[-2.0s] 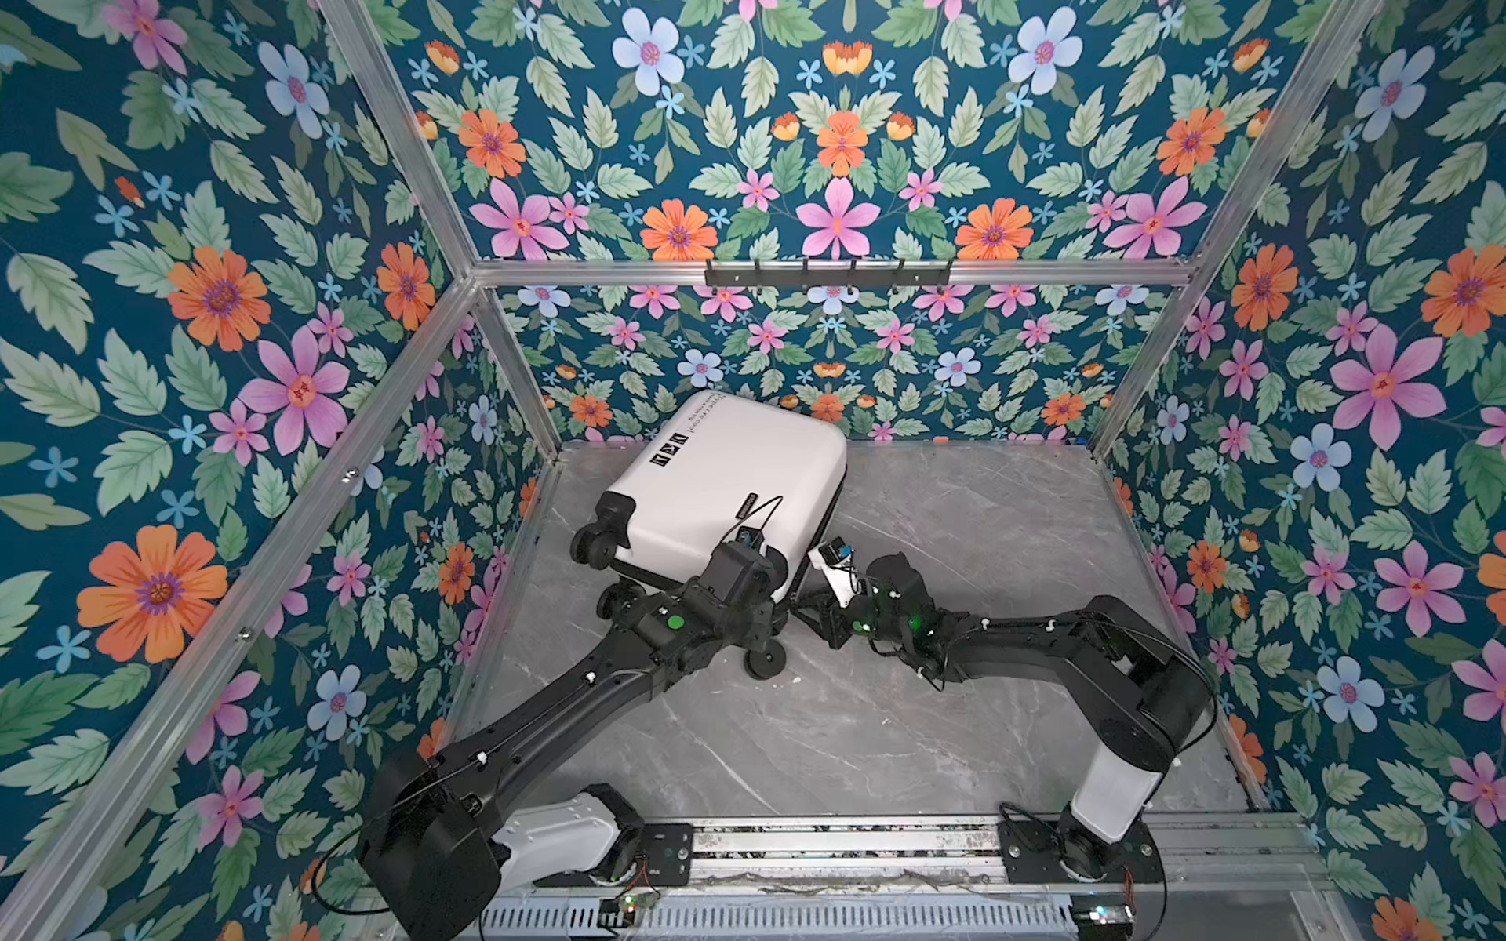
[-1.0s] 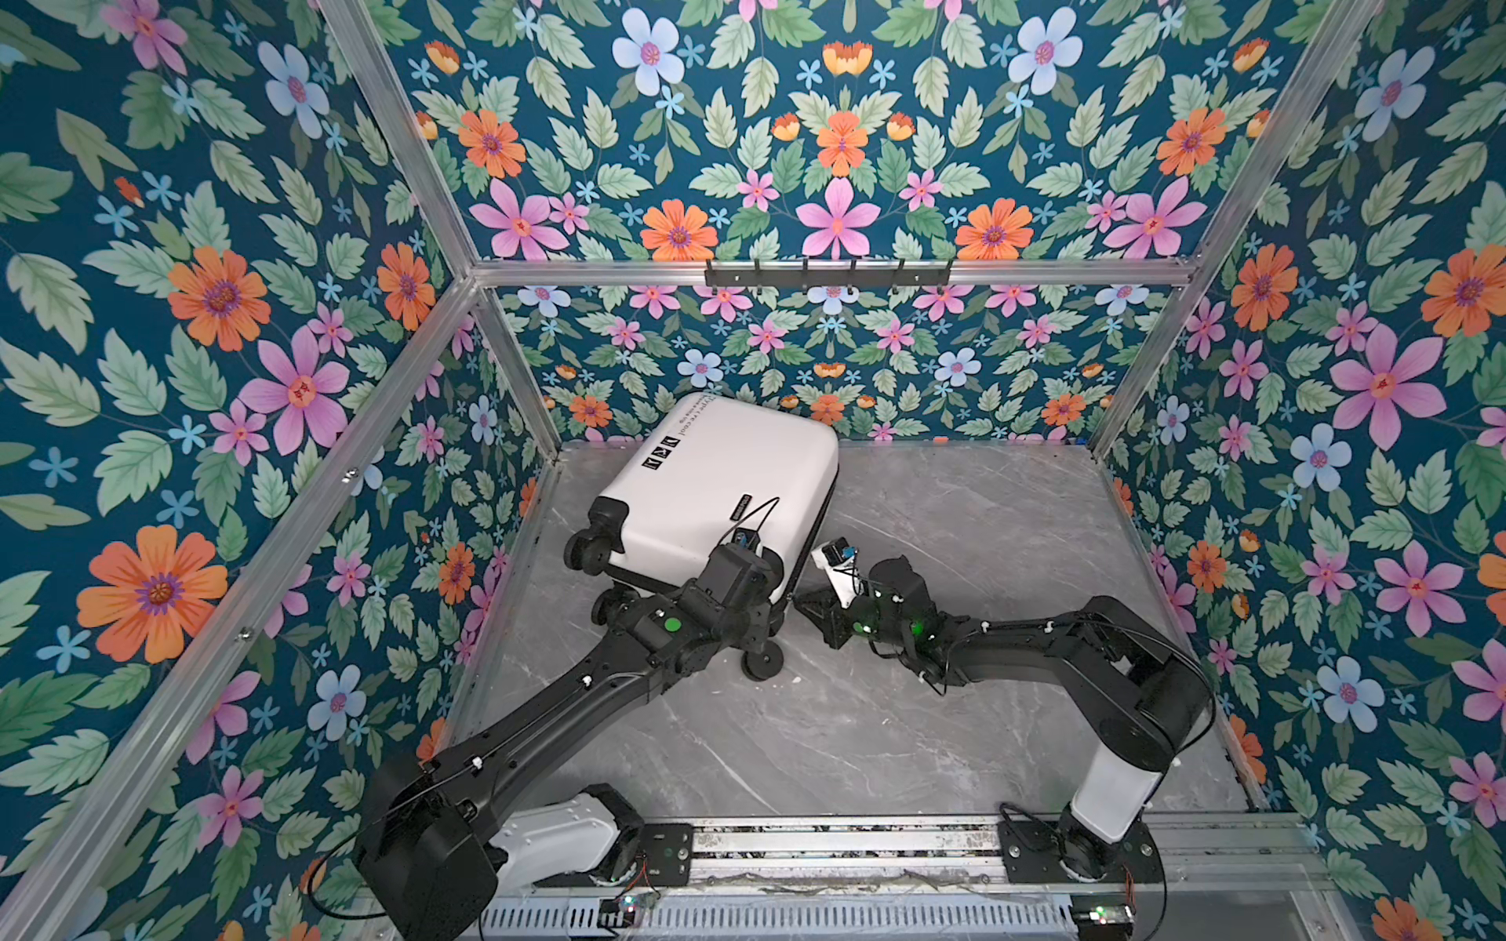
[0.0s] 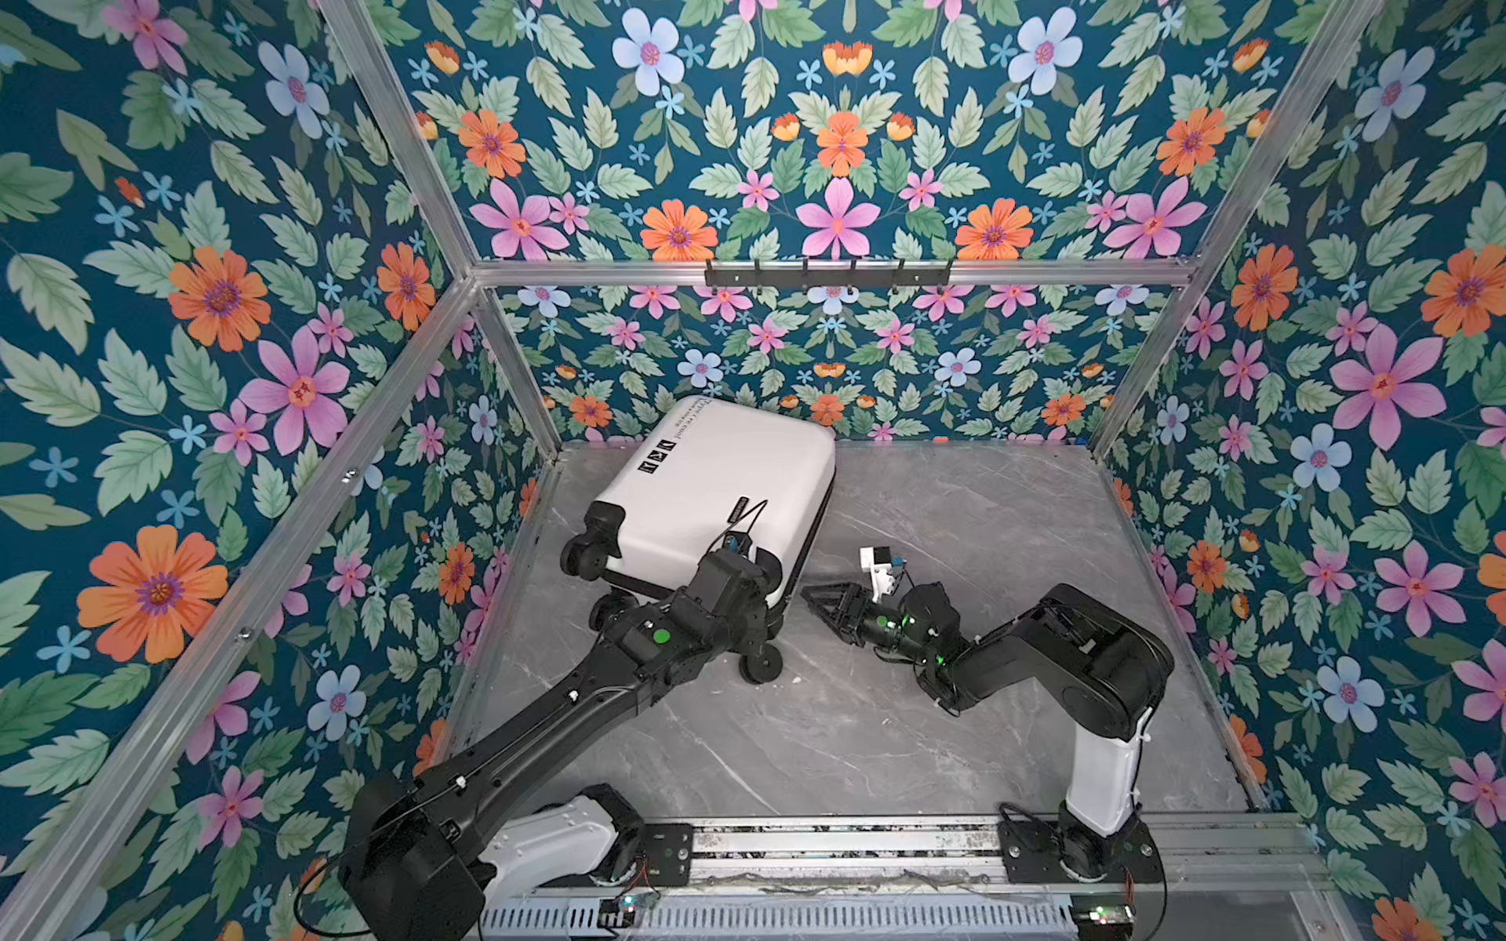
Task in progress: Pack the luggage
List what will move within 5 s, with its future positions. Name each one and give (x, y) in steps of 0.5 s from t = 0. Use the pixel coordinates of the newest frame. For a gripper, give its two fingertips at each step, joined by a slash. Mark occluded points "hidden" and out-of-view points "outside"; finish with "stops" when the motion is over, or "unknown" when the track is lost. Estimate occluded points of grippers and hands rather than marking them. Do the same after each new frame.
robot's right gripper: (805, 589)/(812, 601) (808, 579)/(814, 585) (828, 589)/(876, 579) (812, 619)/(834, 602) (782, 637)/(798, 619) (775, 631)/(789, 615) (781, 611)/(794, 600) (786, 609)/(790, 605) (784, 606)/(785, 605) (791, 591)/(792, 590) (806, 563)/(807, 563)

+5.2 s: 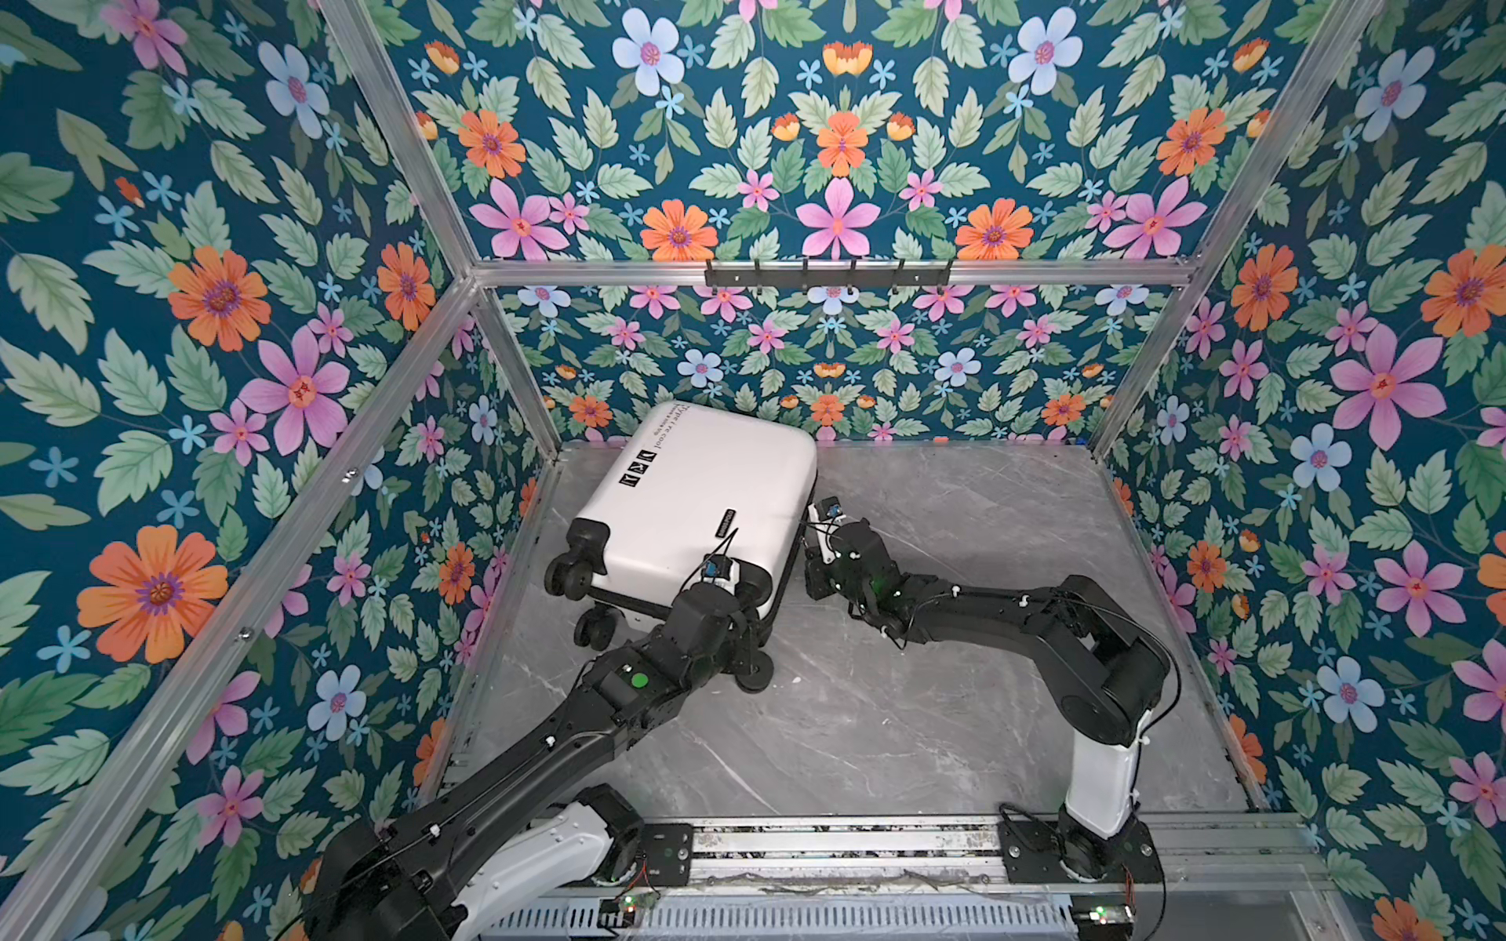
white wheeled suitcase: (692, 527) (694, 529) (704, 533) (715, 536) (786, 536) (842, 550) (828, 541) (828, 527) (835, 508) (854, 485) (856, 485)
robot's left gripper: (738, 627)/(763, 629) (746, 633)/(770, 637) (755, 641)/(779, 645) (765, 647)/(788, 653) (831, 651)/(854, 662) (829, 665)/(850, 680) (753, 651)/(794, 663) (718, 626)/(766, 630) (720, 588)/(768, 586) (719, 547)/(766, 540) (695, 588)/(741, 570)
robot's right gripper: (811, 549)/(812, 549) (826, 508)/(828, 508) (830, 482)/(832, 482) (860, 501)/(883, 504) (926, 514)/(952, 522) (977, 559)/(1011, 570) (990, 583)/(1025, 596) (977, 588)/(1008, 600) (976, 597)/(1006, 607) (951, 612)/(981, 619) (927, 598)/(957, 596)

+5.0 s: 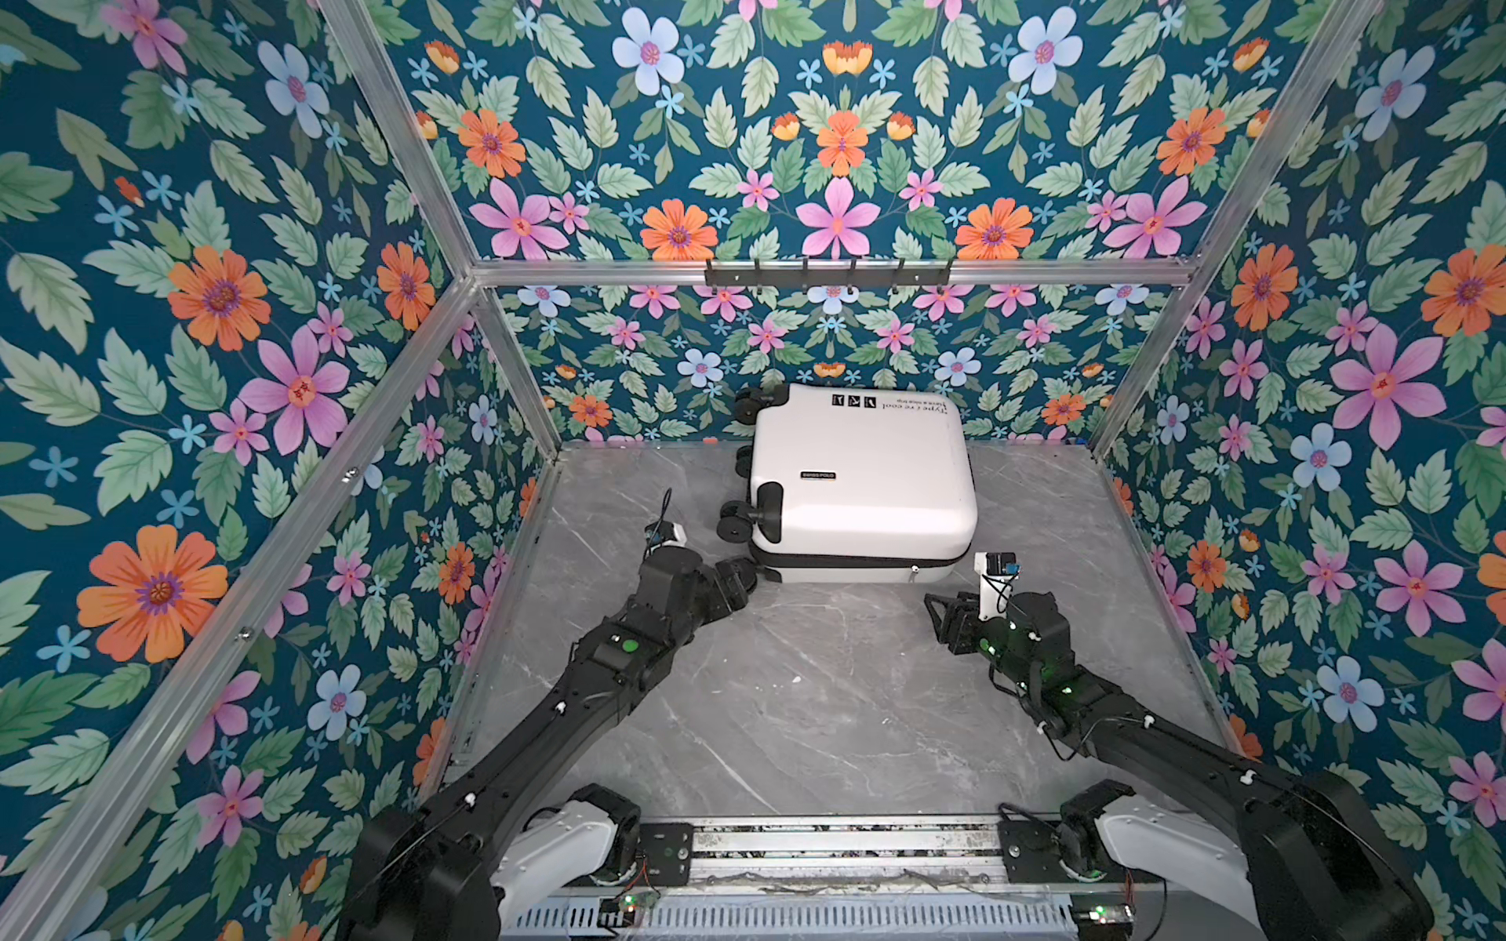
white wheeled suitcase: (856, 485) (856, 485) (856, 485) (837, 487) (805, 491) (779, 494) (779, 494) (780, 494) (781, 494) (794, 509) (802, 520)
robot's left gripper: (695, 588)/(741, 570) (708, 611)/(746, 587) (708, 611)/(744, 587) (691, 602)/(732, 580) (692, 613)/(732, 598) (755, 666)/(787, 674) (756, 652)/(790, 661) (753, 655)/(786, 662) (752, 656)/(785, 663) (764, 655)/(796, 671) (789, 649)/(816, 669)
robot's right gripper: (926, 598)/(957, 596) (1006, 523)/(1036, 543) (982, 506)/(1001, 527) (950, 533)/(967, 552) (879, 591)/(899, 601) (922, 546)/(936, 559) (900, 521)/(909, 539) (894, 516)/(901, 533) (895, 516)/(896, 520) (908, 546)/(909, 550) (915, 578)/(917, 582)

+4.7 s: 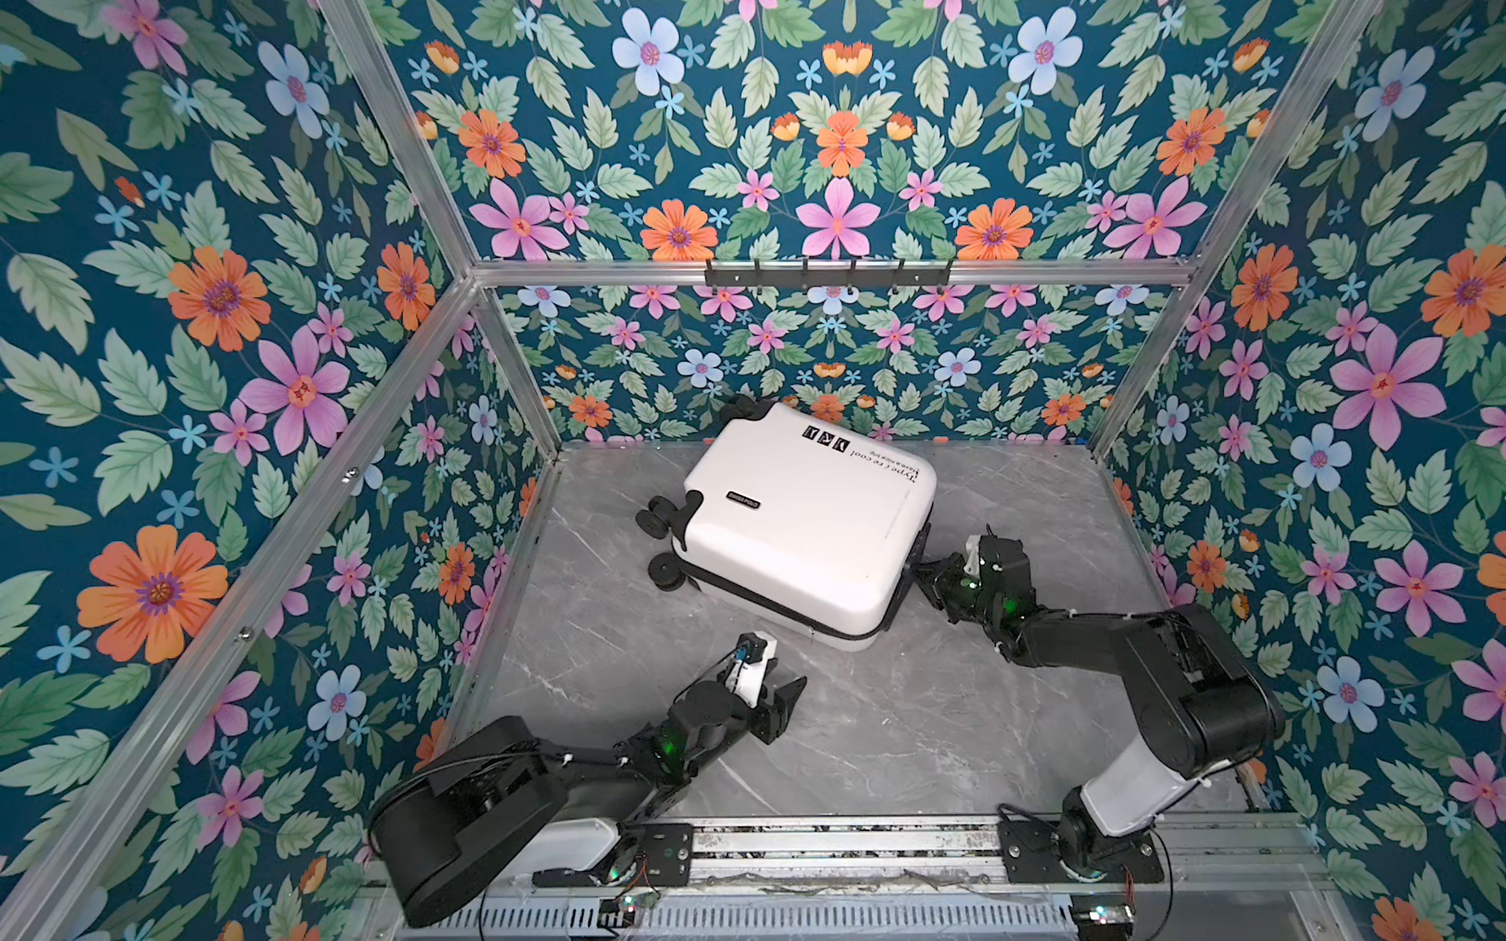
white wheeled suitcase: (800, 518) (803, 521) (805, 525) (805, 525) (802, 527) (790, 538) (777, 549) (767, 552) (759, 551) (737, 545) (710, 535)
robot's left gripper: (775, 661)/(803, 679) (792, 643)/(817, 660) (792, 636)/(813, 649) (803, 633)/(816, 640) (814, 638)/(817, 639) (827, 659)/(828, 660) (873, 679)/(874, 680) (890, 664)/(891, 665) (872, 675)/(873, 676) (829, 653)/(830, 654) (798, 648)/(850, 675)
robot's right gripper: (911, 566)/(913, 570) (915, 580)/(917, 583) (915, 580)/(916, 583) (915, 579)/(917, 582) (916, 578)/(918, 582) (909, 581)/(911, 584) (897, 583)/(900, 587) (897, 584)/(899, 587) (896, 598)/(898, 602) (900, 624)/(901, 626) (864, 565)/(874, 584)

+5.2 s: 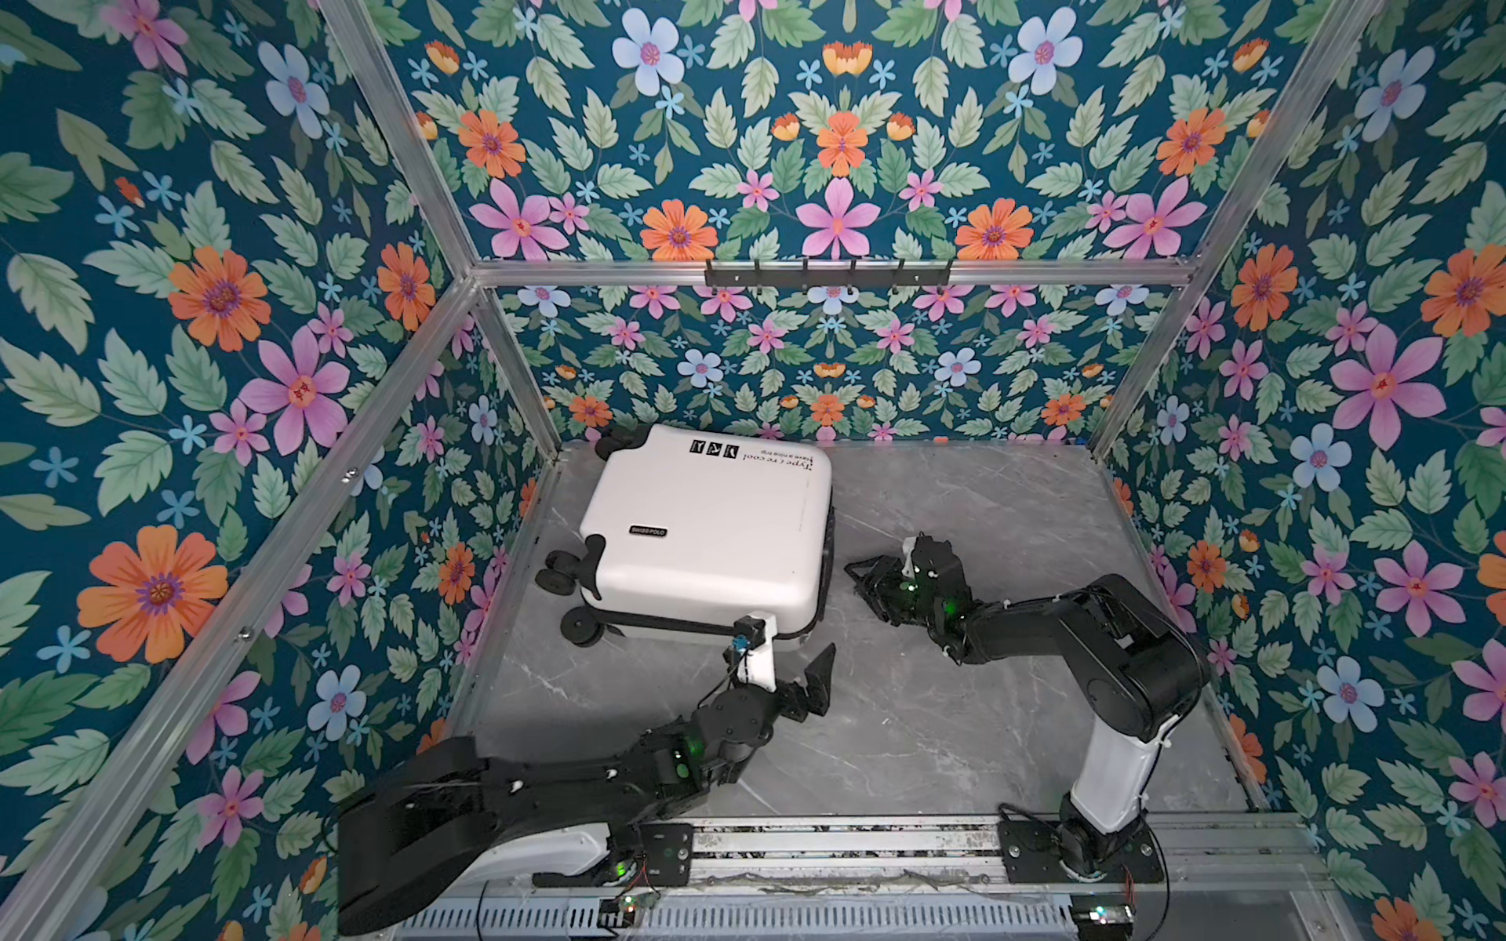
white wheeled suitcase: (701, 532) (701, 532) (701, 532) (709, 532) (753, 529) (780, 524) (800, 515) stops
robot's left gripper: (776, 632)/(833, 648) (672, 620)/(730, 604) (638, 605)/(689, 575) (621, 609)/(655, 571) (648, 565)/(676, 534) (670, 522)/(698, 497) (696, 487)/(726, 465) (682, 501)/(721, 481) (670, 622)/(712, 613) (700, 660)/(738, 659) (705, 641)/(745, 643)
robot's right gripper: (849, 566)/(859, 584) (835, 547)/(843, 564) (828, 543)/(834, 556) (833, 552)/(835, 555) (862, 581)/(863, 585) (856, 616)/(858, 619) (830, 631)/(836, 642) (879, 634)/(903, 650) (953, 618)/(976, 639) (933, 594)/(953, 614) (927, 582)/(944, 598)

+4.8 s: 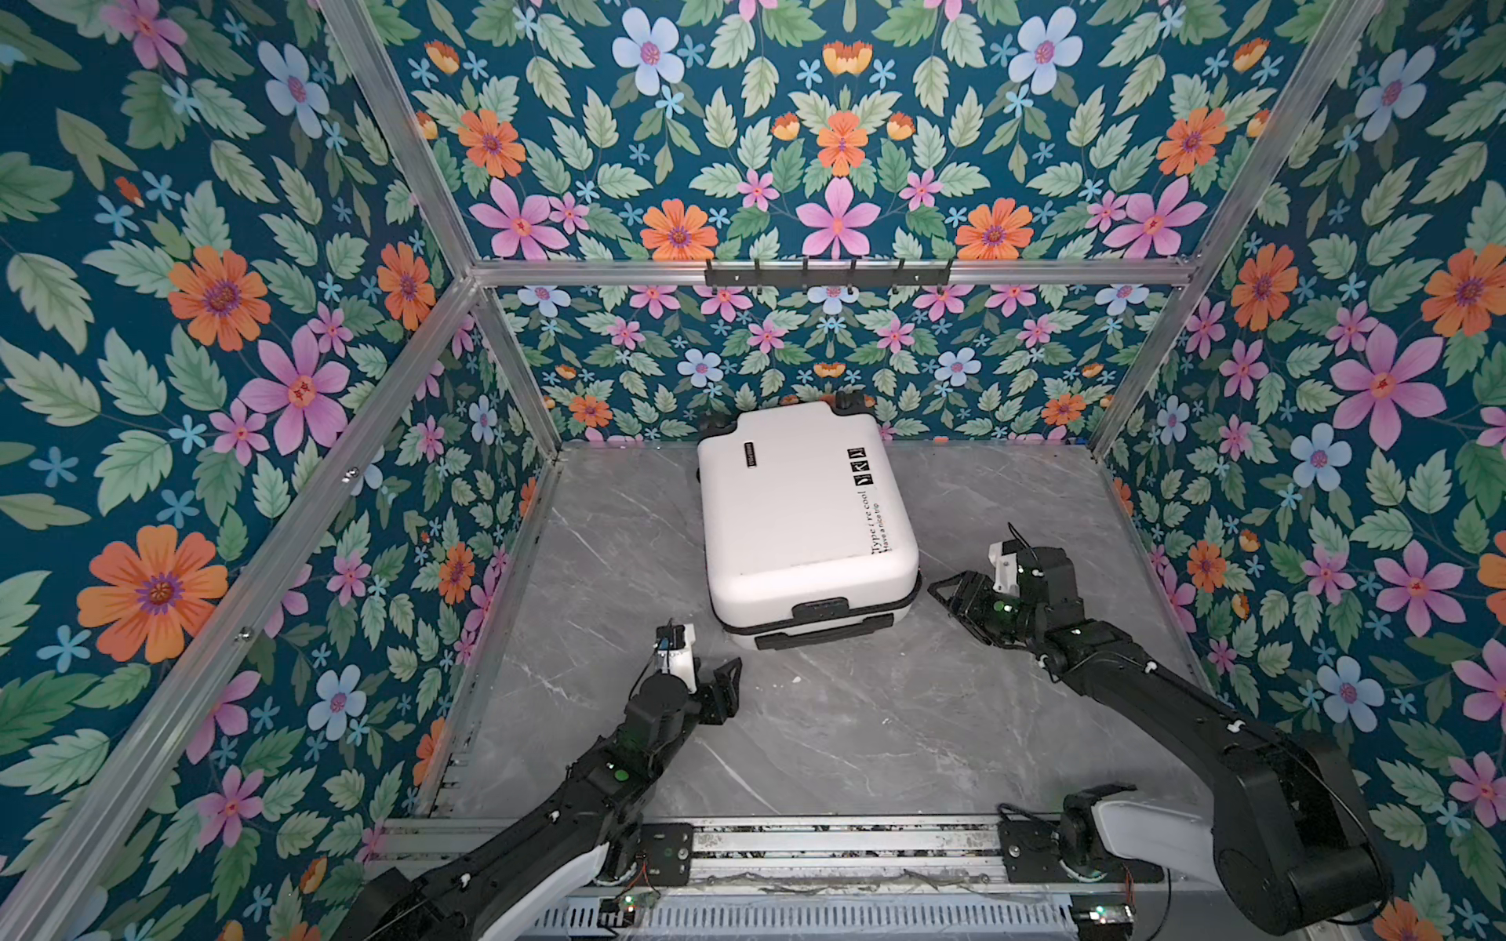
robot's left gripper: (700, 662)/(739, 663) (716, 616)/(758, 620) (727, 587)/(772, 594) (721, 633)/(756, 642) (731, 622)/(752, 629) (735, 602)/(752, 609) (743, 604)/(759, 611) stops
robot's right gripper: (930, 588)/(948, 606) (927, 585)/(947, 601) (937, 571)/(958, 589) (935, 577)/(955, 595) (932, 580)/(950, 597) (931, 584)/(948, 602) (931, 584)/(948, 602) (930, 584)/(947, 602) (929, 586)/(944, 604) (920, 571)/(934, 592) (914, 558)/(924, 577)

